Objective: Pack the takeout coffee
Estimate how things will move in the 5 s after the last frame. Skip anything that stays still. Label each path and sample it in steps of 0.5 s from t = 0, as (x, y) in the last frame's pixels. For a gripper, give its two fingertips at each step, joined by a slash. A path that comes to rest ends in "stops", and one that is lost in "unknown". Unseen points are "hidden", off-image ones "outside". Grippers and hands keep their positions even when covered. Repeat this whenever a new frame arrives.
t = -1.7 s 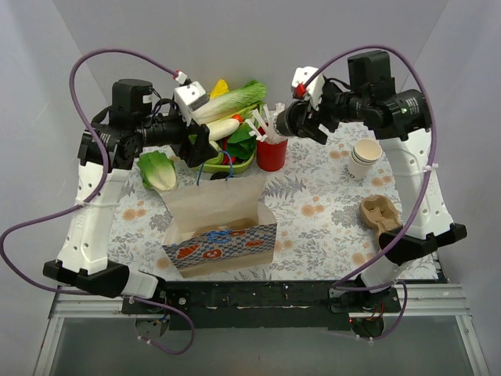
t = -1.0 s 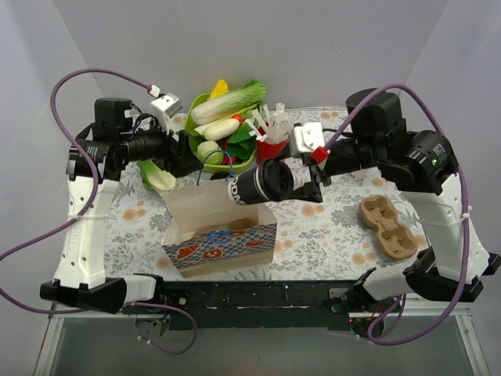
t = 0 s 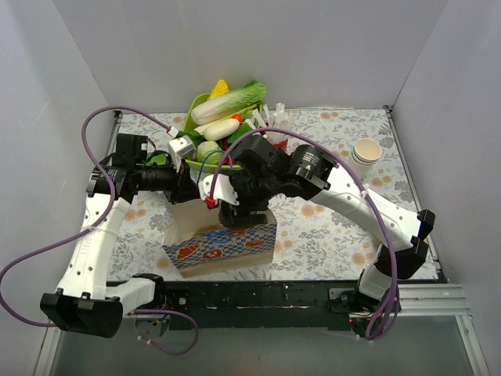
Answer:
checkered paper bag: (220, 226) (226, 223) (232, 219) (236, 213) (233, 213) (236, 235) (235, 237) (245, 242) (247, 245) (247, 240) (247, 240)
brown cardboard cup carrier: (225, 234) (228, 232) (231, 230) hidden (233, 223) (236, 233) (239, 232) (239, 237) stops
robot's left gripper: (203, 193)/(204, 194) (209, 177)/(209, 178) (205, 167)/(213, 182) (206, 162)/(215, 176) (196, 152)/(209, 167) (203, 176)/(211, 195) (200, 154)/(209, 178) (207, 179)/(217, 190) (210, 192)/(217, 206) stops
robot's right gripper: (241, 222)/(234, 193) (259, 225)/(251, 198) (268, 212)/(261, 185) (258, 200)/(253, 173) (248, 219)/(242, 192) (263, 256)/(251, 231) (270, 255)/(259, 229) (281, 255)/(271, 229) (277, 246)/(270, 220) (271, 241)/(266, 215) (275, 241)/(269, 215)

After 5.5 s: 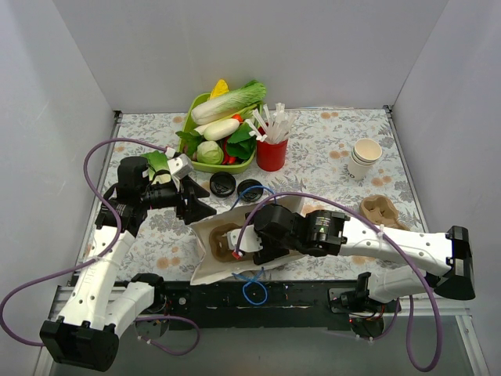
checkered paper bag: (247, 240) (247, 236) (246, 231) (240, 228) (239, 226) (239, 226) (239, 226) (239, 226) (240, 229) (243, 235) (243, 233)
robot's left gripper: (210, 195)/(217, 210) (210, 195)/(217, 210) (209, 193)/(217, 209) (207, 172)/(219, 184) (199, 154)/(214, 166) (199, 155)/(214, 166) (198, 159)/(213, 171) (202, 166)/(214, 182) (204, 166)/(215, 184) (205, 168)/(215, 186) (195, 160)/(210, 177)
robot's right gripper: (268, 241)/(263, 215) (268, 244)/(262, 218) (269, 242)/(264, 217) (266, 237)/(259, 213) (265, 230)/(256, 207) (264, 232)/(255, 210) (265, 232)/(256, 209) (266, 228)/(257, 201) (263, 223)/(255, 191) (280, 258)/(266, 227) (283, 262)/(267, 232)

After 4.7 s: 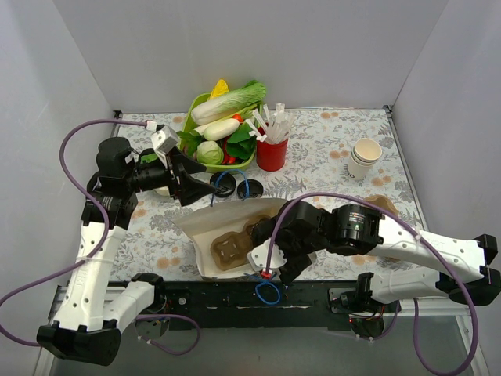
black lidded coffee cup: (265, 231) hidden hidden (263, 220) stops
checkered paper bag: (244, 237) (242, 231) (240, 224) stops
robot's left gripper: (206, 168)/(216, 186) (194, 159)/(210, 176) (193, 154)/(210, 170) (182, 137)/(205, 148) (173, 121)/(198, 131) (167, 126)/(192, 136) (163, 127)/(188, 137) (160, 128)/(185, 137) (163, 130)/(187, 138) stops
robot's right gripper: (282, 260)/(267, 230) (280, 257)/(265, 227) (266, 222)/(258, 191) (264, 150)/(270, 116) (266, 122)/(275, 106) (251, 126)/(257, 117) (246, 122)/(251, 115) (246, 117)/(246, 117) (247, 102)/(247, 102) (251, 109)/(251, 109) (250, 113)/(254, 108)

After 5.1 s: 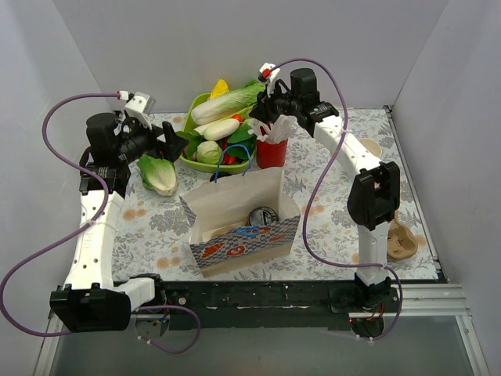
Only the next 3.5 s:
white wrapped straw: (268, 130) (268, 130) (268, 120) (273, 108) (285, 144) (279, 187) hidden hidden
robot's left gripper: (164, 130)/(188, 139) (163, 130)/(187, 139) (163, 131)/(187, 140) (163, 131)/(187, 141) (161, 132)/(185, 142) (152, 136)/(180, 150) (139, 128)/(172, 143) (134, 131)/(167, 136)
robot's right gripper: (250, 113)/(254, 108) (252, 115)/(252, 114) (253, 107)/(253, 107) (271, 69)/(271, 69) (300, 133)/(300, 133) (260, 172)/(260, 172) (243, 164)/(255, 137) (337, 115)/(370, 107)

